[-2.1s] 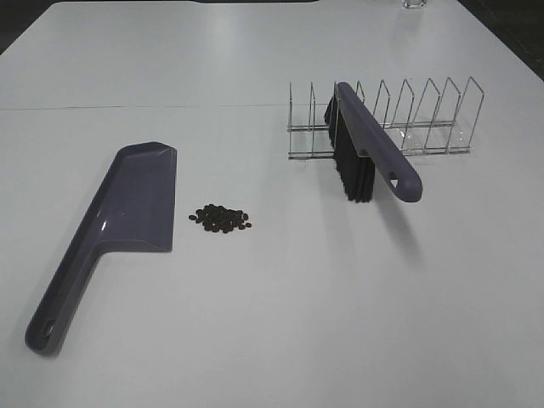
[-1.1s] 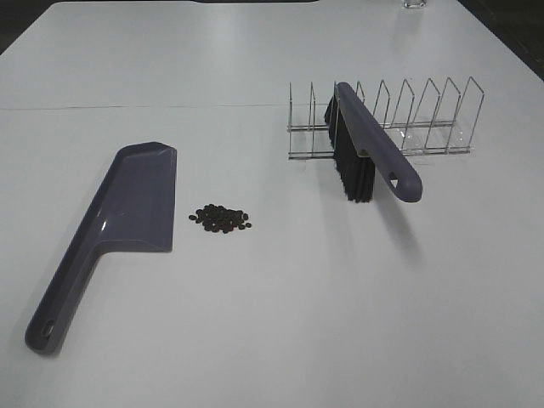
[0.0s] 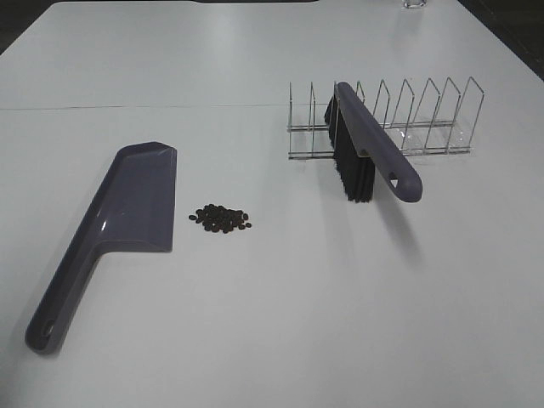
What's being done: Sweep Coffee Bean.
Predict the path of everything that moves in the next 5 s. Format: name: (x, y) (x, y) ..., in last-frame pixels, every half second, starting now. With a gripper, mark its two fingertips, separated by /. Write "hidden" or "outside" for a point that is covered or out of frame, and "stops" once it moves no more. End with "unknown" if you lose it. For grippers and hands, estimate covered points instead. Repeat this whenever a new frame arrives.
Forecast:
purple-grey dustpan: (116, 228) (116, 228) (116, 228) (116, 228) (116, 228) (116, 228) (115, 227) (113, 225) (94, 245) (99, 252) (104, 253)
left gripper: outside outside outside (2, 266)/(64, 268) (30, 260)/(100, 261) (39, 270)/(103, 271) (52, 270)/(100, 271) (57, 265)/(91, 269) (31, 286)/(65, 292) (33, 293)/(69, 299) (38, 293)/(73, 300)

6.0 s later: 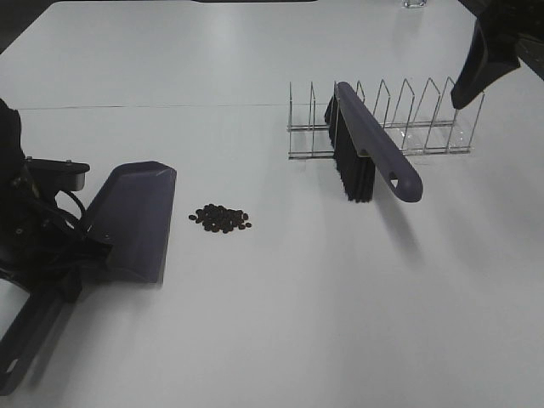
purple hand brush with black bristles: (366, 149) (366, 149) (366, 149) (368, 149) (369, 149) (370, 150) (388, 133) (414, 107) (401, 117) (365, 163) (341, 195)
left gripper: (36, 295)/(71, 302) (36, 295)/(71, 303) (36, 296)/(71, 303) (35, 296)/(70, 303) (34, 296)/(69, 303) (32, 297)/(67, 305) (32, 297)/(67, 304) (33, 295)/(69, 301) (30, 291)/(65, 297) (26, 288)/(61, 295) (25, 289)/(60, 296)
right gripper: (456, 108)/(542, 115) (377, 105)/(463, 112) (339, 106)/(411, 112) (343, 122)/(400, 124) (347, 138)/(388, 135) (351, 149)/(381, 143) (365, 134)/(400, 126) (386, 112)/(427, 100) (370, 124)/(409, 110) (335, 169)/(366, 156) (314, 196)/(341, 185)

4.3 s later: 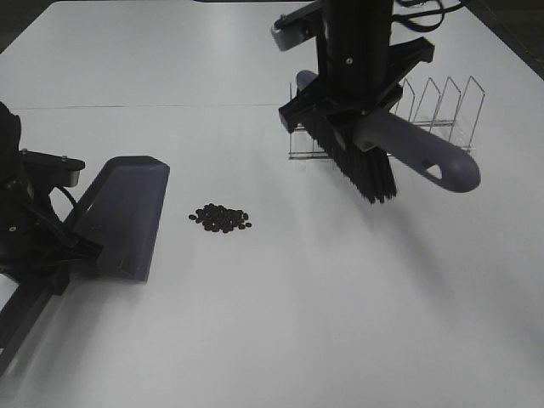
purple hand brush with black bristles: (375, 143) (354, 187) (326, 202) (303, 215) (288, 230) (254, 240) (225, 240) (201, 237) (163, 232) (134, 224) (131, 210)
pile of coffee beans: (220, 218) (220, 218) (220, 218) (220, 218) (220, 218) (217, 219) hidden hidden (143, 220) hidden hidden
right gripper: (344, 150)/(377, 137) (325, 190)/(353, 178) (302, 202)/(327, 191) (281, 214)/(305, 204) (261, 230)/(288, 222) (225, 236)/(254, 232) (198, 229)/(228, 229) (176, 222)/(208, 224) (145, 215)/(178, 221) (122, 205)/(155, 216) (121, 191)/(155, 202)

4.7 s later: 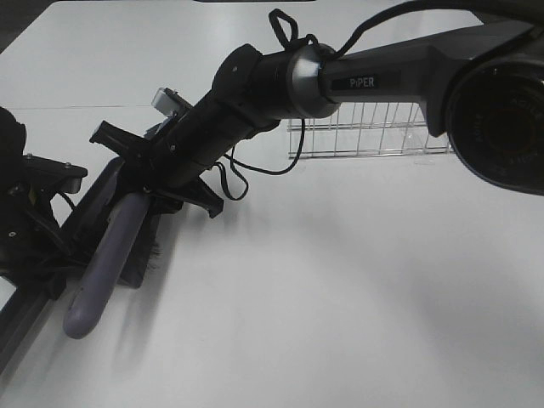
purple-grey dustpan: (89, 252) (90, 252) (91, 252) (92, 252) (92, 252) (92, 252) (90, 255) (87, 259) stops
purple hand brush with black bristles: (126, 220) (134, 205) (143, 189) (193, 162) (280, 165) (293, 171) (343, 182) (390, 196) (386, 201) (362, 179) (349, 171)
pile of coffee beans: hidden hidden hidden (94, 235) (94, 235) (94, 235) (91, 238) (88, 242) (86, 245) stops
left gripper: (20, 292)/(54, 299) (21, 291)/(55, 299) (22, 291)/(56, 299) (22, 291)/(56, 298) (22, 291)/(56, 298) (22, 291)/(56, 299) (19, 294)/(53, 303) (16, 300)/(50, 308) (13, 304)/(47, 313) stops
right gripper: (116, 201)/(149, 213) (123, 186)/(157, 197) (130, 172)/(166, 180) (179, 157)/(215, 159) (261, 167)/(295, 161) (270, 172)/(304, 165) (315, 185)/(352, 173) (362, 199)/(400, 186) (362, 207)/(397, 195) (341, 185)/(374, 175) (331, 175)/(363, 167)

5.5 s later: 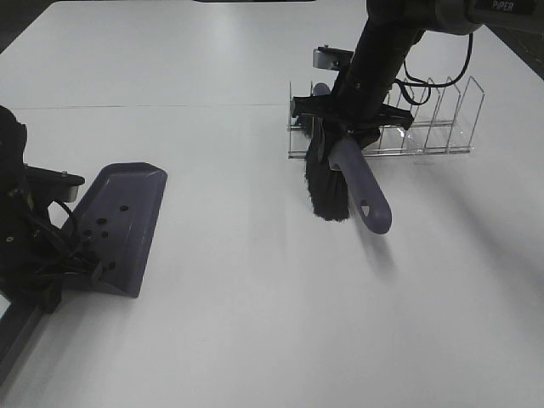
purple-grey dustpan: (86, 261) (87, 260) (88, 258) (89, 257) (90, 256) (95, 250) (106, 238) (117, 231) (129, 237) (135, 239) (137, 238)
purple hand brush with black bristles: (338, 161) (337, 153) (337, 146) (337, 139) (335, 136) (335, 136) (338, 137) (341, 137) (343, 132) (341, 133) (333, 139)
pile of coffee beans: (86, 244) (87, 243) (89, 241) (90, 240) (91, 239) (96, 233) (107, 223) (119, 218) (132, 223) (138, 225) (140, 224)
left gripper: (15, 304)/(50, 313) (17, 303)/(52, 311) (19, 301)/(54, 309) (20, 300)/(55, 308) (21, 299)/(56, 307) (28, 293)/(63, 300) (42, 281)/(76, 287) (55, 274)/(89, 280) (69, 279)/(102, 285) (76, 280)/(109, 286) (79, 280)/(111, 286)
right gripper: (322, 161)/(353, 158) (320, 153)/(352, 150) (319, 148)/(352, 145) (318, 144)/(351, 141) (319, 142)/(351, 138) (321, 138)/(356, 135) (325, 134)/(366, 132) (330, 128)/(375, 126) (336, 115)/(383, 112) (341, 109)/(390, 105) (348, 107)/(397, 101)

